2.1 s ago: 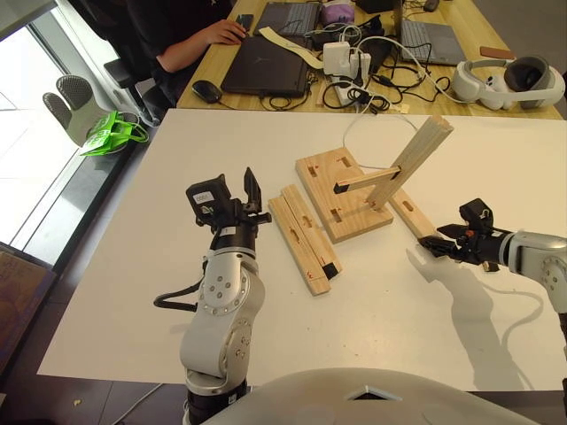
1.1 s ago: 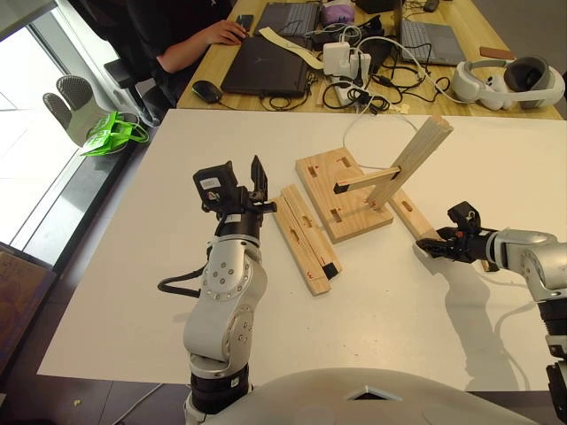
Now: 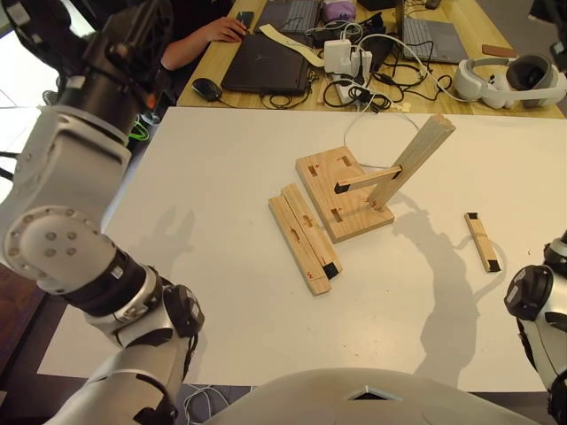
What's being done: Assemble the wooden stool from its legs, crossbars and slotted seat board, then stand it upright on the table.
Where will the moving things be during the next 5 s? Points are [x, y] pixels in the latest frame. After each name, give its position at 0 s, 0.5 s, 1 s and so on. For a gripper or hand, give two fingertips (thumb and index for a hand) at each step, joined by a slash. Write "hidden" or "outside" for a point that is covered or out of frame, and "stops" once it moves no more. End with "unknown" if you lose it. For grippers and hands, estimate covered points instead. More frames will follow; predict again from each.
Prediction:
slotted wooden seat board: [343, 193] [343, 193] [343, 193] [343, 193] [343, 193] [343, 193] [343, 193] [339, 191] [323, 180] stops
wooden stool leg: [408, 164] [408, 164] [408, 164] [408, 164] [408, 164] [408, 164] [408, 164] [401, 163] [370, 162] [361, 165] [363, 165]
black-tipped wooden crossbar: [368, 180] [368, 180] [368, 180] [368, 180] [368, 180] [368, 180] [368, 180] [360, 177] [326, 166] [317, 165] [319, 166]
wooden stool leg: hidden [322, 53] [315, 69] [299, 85] [256, 71] [208, 124] [242, 137] [248, 140] [253, 144] [252, 151] [254, 159]
wooden stool leg: [299, 245] [299, 245] [299, 245] [299, 245] [299, 245] [299, 245] [299, 245] [295, 246] [279, 250] stops
wooden stool leg: [311, 230] [311, 230] [311, 230] [311, 230] [311, 230] [311, 230] [311, 230] [307, 231] [290, 234] stops
left gripper: outside [243, 0]/[276, 0] [245, 0]/[276, 2] [236, 0]/[265, 4] [180, 19]/[207, 17] [158, 97]/[184, 90] [199, 110]/[223, 104] [210, 115]/[232, 108] [217, 121]/[238, 113] [219, 131]/[237, 124] [222, 142]/[242, 135]
right gripper: outside [340, 143]/[371, 120] [339, 157]/[368, 132] [356, 153]/[382, 128] [441, 78]/[469, 62] [459, 157]/[488, 148] [377, 213]/[397, 203] [381, 218]/[402, 209] [337, 222]/[355, 217] [327, 219]/[346, 212] [330, 219]/[348, 212]

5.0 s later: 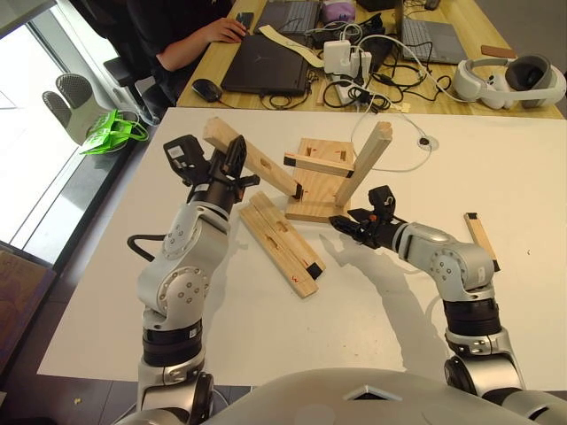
slotted wooden seat board: [322, 180] [321, 180] [321, 179] [326, 180] [334, 183] [335, 186] [333, 187] [331, 190] [331, 189] [333, 189] [338, 192]
wooden stool leg: [363, 165] [361, 166] [358, 166] [364, 164] [372, 163] [379, 165] [376, 174] [370, 180] [372, 179] [377, 179] [387, 181]
black-tipped wooden crossbar: [319, 166] [317, 165] [315, 163] [321, 160] [328, 160] [332, 165] [331, 172] [325, 179] [327, 178] [330, 179] [339, 183]
wooden stool leg: [254, 159] [258, 159] [268, 152] [280, 149] [284, 159] [290, 160] [288, 161] [283, 163] [283, 162] [287, 163] [295, 170]
left gripper: [222, 142]/[242, 135] [229, 142]/[249, 136] [243, 132]/[263, 127] [258, 128]/[279, 124] [260, 139]/[281, 135] [265, 138]/[287, 133] [258, 121]/[287, 114] [247, 106]/[275, 99] [212, 97]/[242, 89] [115, 137]/[147, 125] [238, 143]/[264, 145]
right gripper: [330, 219]/[348, 212] [330, 217]/[349, 210] [328, 217]/[347, 209] [324, 193]/[346, 187] [316, 135]/[345, 131] [308, 138]/[339, 133] [308, 144]/[338, 139] [303, 166]/[331, 162] outside [497, 101]/[538, 107] [403, 177]/[431, 165]

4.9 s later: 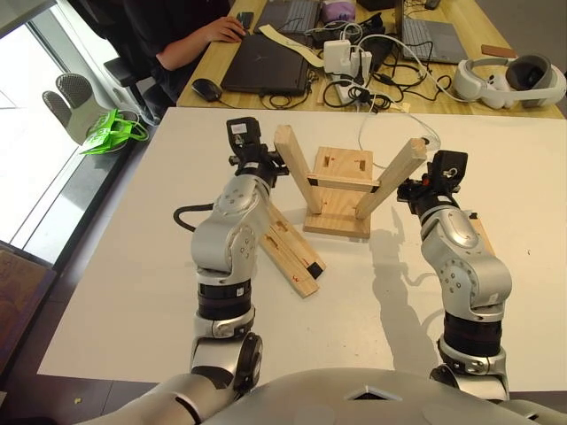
slotted wooden seat board: [340, 192] [330, 194] [330, 194] [332, 193] [321, 184] [320, 185] [321, 189] stops
wooden stool leg: [391, 180] [373, 185] [373, 185] [380, 184] [372, 159] [372, 165] [372, 172] [371, 179] [371, 181] [371, 181] [373, 176]
black-tipped wooden crossbar: [343, 182] [326, 187] [326, 187] [332, 188] [329, 173] [327, 176] [326, 182] [325, 187] stops
wooden stool leg: [299, 170] [281, 172] [281, 172] [286, 172] [284, 171] [282, 171] [282, 175] [281, 178] stops
wooden stool leg: [277, 251] [271, 253] [271, 253] [271, 253] [271, 253] [270, 254] [266, 256] [263, 257] stops
wooden stool leg: [288, 235] [283, 236] [283, 236] [283, 236] [283, 236] [282, 237] [279, 238] stops
left gripper: [256, 147]/[280, 151] [166, 126]/[198, 120] outside [301, 96]/[325, 103] [231, 94]/[257, 88] [149, 106]/[177, 95] [189, 133]/[213, 124] [229, 159]/[249, 153] [221, 134]/[249, 126] [180, 126]/[206, 113] [175, 124]/[203, 112]
right gripper: [403, 182]/[431, 168] [401, 161]/[429, 152] [405, 149]/[434, 147] [408, 152]/[436, 149] [410, 147]/[441, 148] [410, 151]/[438, 150] [398, 161]/[420, 152] [386, 171]/[402, 154] [361, 193]/[363, 165] [356, 218]/[369, 195] [365, 232]/[377, 210]

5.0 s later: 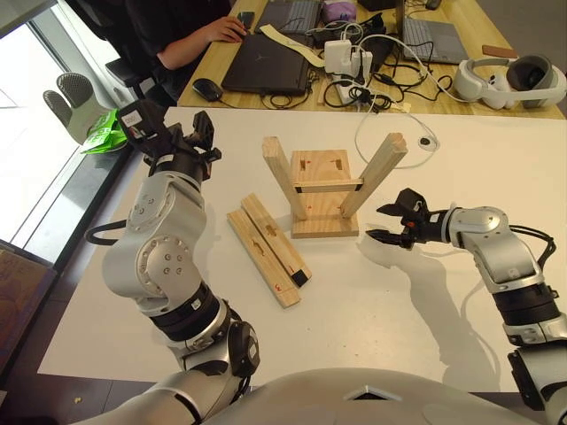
slotted wooden seat board: [322, 193] [326, 225] [329, 257] [305, 252] [285, 239] [288, 229] [302, 221] [316, 212] stops
wooden stool leg: [373, 176] [319, 206] [265, 235] [227, 225] [203, 206] [215, 184] [246, 159] [276, 133] [285, 130] stops
black-tipped wooden crossbar: [328, 186] [307, 198] [287, 211] [258, 201] [236, 186] [249, 170] [281, 155] [313, 139] [321, 138] stops
wooden stool leg: [285, 179] [288, 177] [291, 175] [270, 164] [250, 152] [268, 144] [308, 137] [349, 131] [357, 131] stops
wooden stool leg: [262, 258] [246, 268] [230, 279] [211, 284] [202, 285] [200, 285] [200, 285] [200, 285] [200, 285] [210, 274] [229, 256]
wooden stool leg: [276, 239] [260, 247] [244, 254] [228, 261] [217, 262] [214, 261] [214, 261] [214, 261] [214, 261] [226, 251] [242, 239]
left gripper: [175, 124]/[203, 112] [148, 146]/[175, 135] [121, 169]/[147, 158] [125, 157]/[149, 149] [136, 182]/[162, 178] [170, 192]/[195, 191] [219, 170]/[242, 171] [269, 149]/[288, 152] [163, 234]/[180, 253] [178, 262]/[197, 282] [201, 240]/[219, 257]
right gripper: [365, 232]/[377, 210] [360, 239]/[364, 215] [355, 246]/[352, 220] [336, 258]/[331, 232] [317, 254]/[319, 230] [310, 241]/[319, 219] [309, 230]/[321, 208] [308, 218]/[322, 198] [340, 215]/[359, 196] [430, 181]/[451, 168] [461, 217]/[482, 209]

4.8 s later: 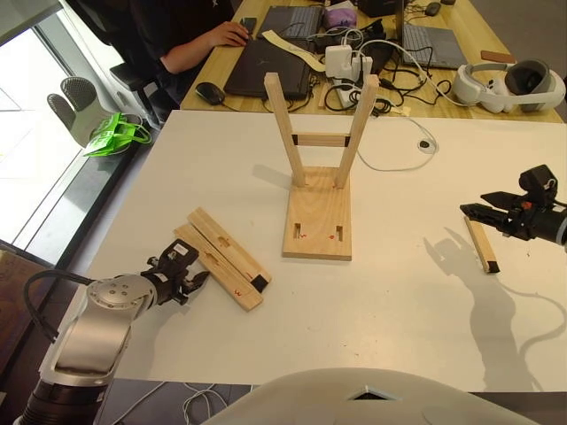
slotted wooden seat board: [319, 211] [319, 211] [319, 211] [319, 211] [319, 211] [330, 210] [334, 208] stops
wooden stool leg: [357, 131] [357, 131] [357, 131] [357, 131] [357, 131] [353, 125] [358, 122] stops
wooden stool leg: [218, 267] [245, 240] [257, 233] [257, 233] [257, 233] [277, 232] [280, 230] stops
wooden stool leg: [229, 249] [261, 225] [277, 223] [277, 223] [277, 223] [293, 223] [296, 221] stops
black-tipped wooden crossbar: [482, 242] [482, 242] [480, 243] [479, 243] [478, 243] [485, 244] [412, 213] [348, 185] [325, 172] [315, 172] [314, 181]
left gripper: [191, 255]/[209, 273] [215, 219]/[233, 233] [237, 202]/[255, 213] [251, 191]/[269, 201] [223, 227]/[243, 232] [247, 217]/[265, 223] [244, 188]/[264, 194] [247, 163]/[269, 168] [280, 152]/[296, 156] [290, 152]/[307, 156] [287, 158]/[307, 165]
right gripper: [460, 207]/[480, 197] [462, 233]/[484, 228] [463, 234]/[484, 232] [470, 223]/[490, 222] [470, 243]/[490, 241] [475, 243]/[492, 238] [404, 213]/[419, 206] [343, 187]/[356, 178] [319, 177]/[333, 167] [309, 177]/[323, 168] [307, 184]/[322, 177]
human hand: [242, 27]/[249, 35] [241, 25]/[248, 32] [243, 23]/[250, 30] [234, 21]/[241, 18] [239, 25]/[249, 20] [237, 24]/[244, 19] [239, 22]/[246, 17] [241, 20]/[248, 14] [238, 17]/[245, 12] [236, 16]/[243, 11] [233, 17]/[240, 13]

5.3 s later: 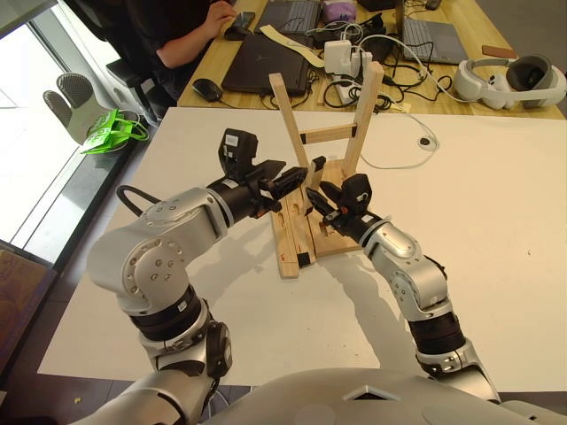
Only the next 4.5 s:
black-tipped wooden crossbar: [313, 186] [294, 178] [291, 182] [280, 179] [255, 170] [263, 171] [288, 187] [294, 183] [282, 185] [267, 185]
left gripper: [285, 162]/[307, 170] [289, 160]/[311, 167] [289, 157]/[304, 162] [273, 155]/[287, 159] [241, 148]/[254, 147] [246, 153]/[257, 149] [273, 169]/[285, 167] [279, 166]/[291, 163] [269, 167]/[281, 165] [252, 167]/[263, 165]
right gripper: [307, 189]/[321, 182] [289, 185]/[302, 174] [286, 188]/[300, 178] [297, 182]/[313, 171] [343, 168]/[362, 159] [360, 172]/[380, 166] [350, 177]/[369, 170] [348, 178]/[368, 170] stops
human hand: [231, 18]/[238, 13] [240, 23]/[247, 30] stops

